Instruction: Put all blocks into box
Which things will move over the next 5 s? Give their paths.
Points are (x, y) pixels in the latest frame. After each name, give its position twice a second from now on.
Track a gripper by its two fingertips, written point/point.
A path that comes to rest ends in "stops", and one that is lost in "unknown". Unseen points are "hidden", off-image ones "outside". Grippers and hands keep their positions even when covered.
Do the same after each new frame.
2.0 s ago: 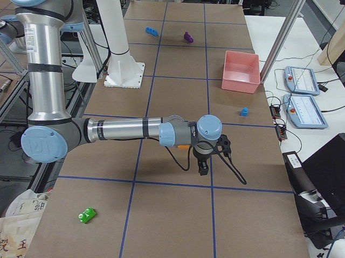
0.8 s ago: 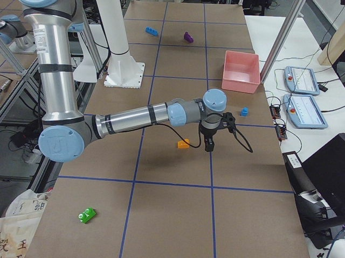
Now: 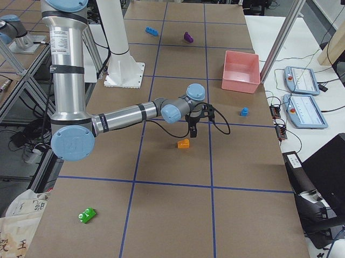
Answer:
orange block: (183, 144) (183, 144) (183, 144) (185, 141) (192, 123) (200, 105) (211, 81) (222, 72) (233, 64) (238, 63) (237, 69)
robot's left gripper: outside outside outside outside outside/(200, 1) (199, 8)/(195, 13) (194, 19)/(189, 23) (192, 28)/(187, 33) (191, 32)/(186, 37) stops
robot's right gripper: (190, 123)/(192, 137) (183, 132)/(186, 145) (184, 136)/(187, 149) (185, 141)/(186, 146) (192, 133)/(192, 138) (200, 107)/(200, 113) (214, 77)/(213, 82) (225, 58)/(223, 62) (236, 58)/(235, 62) (243, 58)/(242, 62) (243, 60)/(243, 64)

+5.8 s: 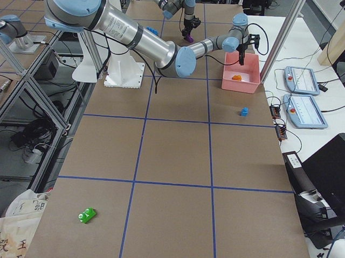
small blue block: (244, 112) (244, 112) (244, 112) (244, 112) (244, 112) (244, 112) (244, 112) (244, 112) (246, 107) (252, 91) (250, 82)
purple block: (188, 38) (191, 36) (195, 35) (202, 35) (228, 40) (240, 44) (247, 48) (248, 50) (247, 51) hidden hidden
robot's left gripper: (189, 37)/(185, 41) (188, 38)/(186, 40) (187, 36)/(186, 38) (200, 37)/(200, 38) (226, 41)/(227, 42) (245, 47)/(246, 49) (246, 49)/(248, 51) (245, 51)/(247, 53) (245, 50)/(248, 53) (242, 46)/(247, 50) (229, 31)/(231, 38)
robot's right gripper: (243, 57)/(242, 65) (247, 49)/(246, 60) (246, 56)/(247, 67) (246, 76)/(250, 86) (247, 90)/(253, 99) (245, 99)/(251, 108) (244, 105)/(249, 113) (243, 110)/(248, 117) (246, 113)/(248, 116) (253, 95)/(255, 99) (251, 72)/(252, 76)

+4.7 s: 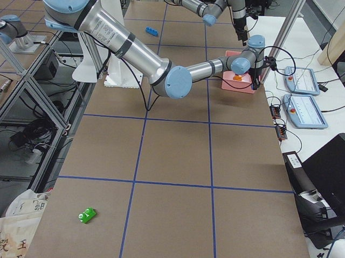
small blue block: (254, 85) (249, 81) (244, 77) (239, 72) (230, 72) (228, 71) (228, 71) (228, 71) (228, 71) (228, 71) hidden
robot's left gripper: (240, 42)/(244, 47) (223, 28)/(223, 35) (202, 18)/(199, 25) (190, 13)/(187, 19) (178, 15)/(176, 21) (165, 22)/(162, 28) (157, 24)/(154, 29) (154, 27)/(151, 33) (154, 29)/(151, 35) (154, 30)/(150, 36) (152, 32)/(151, 35)
robot's right gripper: (253, 86)/(255, 90) (249, 68)/(250, 72) (245, 69)/(245, 72) (242, 66)/(243, 69) (241, 55)/(243, 64) (237, 48)/(238, 57) (230, 54)/(231, 63) (228, 55)/(228, 65) (228, 55)/(228, 65) (223, 56)/(223, 65) (213, 66)/(216, 75)

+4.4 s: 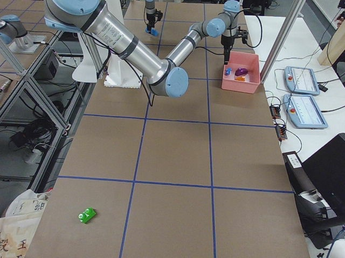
long blue block: (152, 32) (151, 29) (150, 26) (151, 24) (161, 26) (170, 28) (184, 29) (202, 29) (221, 31) (239, 36) (246, 46)
robot's left gripper: (154, 30)/(150, 35) (153, 32)/(150, 36) (152, 29)/(151, 31) (152, 26)/(150, 28) (163, 31)/(162, 32) (171, 32)/(170, 32) (182, 32)/(182, 32) (203, 31)/(204, 32) (222, 34)/(223, 34) (239, 35)/(241, 36) (247, 48)/(249, 49)
robot's right gripper: (225, 56)/(226, 65) (215, 63)/(217, 71) (211, 81)/(216, 90) (203, 94)/(208, 105) (201, 97)/(206, 109) (199, 102)/(205, 114) (197, 108)/(202, 120) (187, 125)/(193, 138) (164, 150)/(169, 166) (138, 167)/(142, 183) (124, 175)/(128, 192)

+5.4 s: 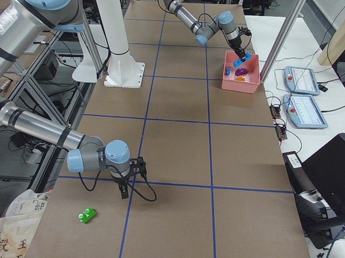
long blue block: (242, 60) (238, 66) (235, 72) (233, 76) stops
green block: (87, 216) (87, 216) (87, 216) (87, 216) (87, 216) (87, 216) (87, 216) (87, 216) (91, 212) (96, 208) (106, 202)
robot's right gripper: (121, 178)/(125, 195) (118, 183)/(122, 200) (107, 192)/(112, 210) (93, 197)/(98, 215) (89, 201)/(93, 219) (92, 203)/(96, 222) (93, 204)/(97, 222) (90, 206)/(94, 223) (90, 211)/(92, 218) (94, 207)/(96, 213) (106, 198)/(109, 205)

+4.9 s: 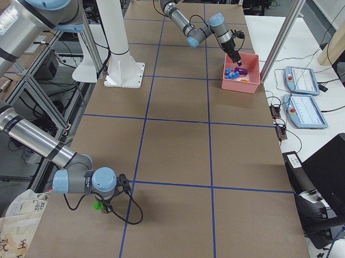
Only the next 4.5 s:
green block: (101, 204) (141, 191) (176, 170) (202, 132) (227, 93) (235, 76) (238, 65) (240, 67) (241, 72) (242, 78)
robot's left gripper: (236, 63)/(240, 66) (234, 63)/(239, 65) (232, 61)/(237, 64) (227, 57)/(231, 59) (225, 37)/(229, 38) (219, 16)/(222, 18) (206, 10)/(208, 12) (202, 6)/(203, 9) (200, 1)/(200, 6) outside
robot's right gripper: (104, 199)/(106, 205) (134, 190)/(137, 197) (188, 167)/(193, 173) (226, 119)/(230, 124) (233, 88)/(236, 92) (241, 65)/(242, 69) (242, 61)/(243, 64) (240, 55)/(244, 63) (241, 57)/(248, 65) (224, 91)/(231, 101)

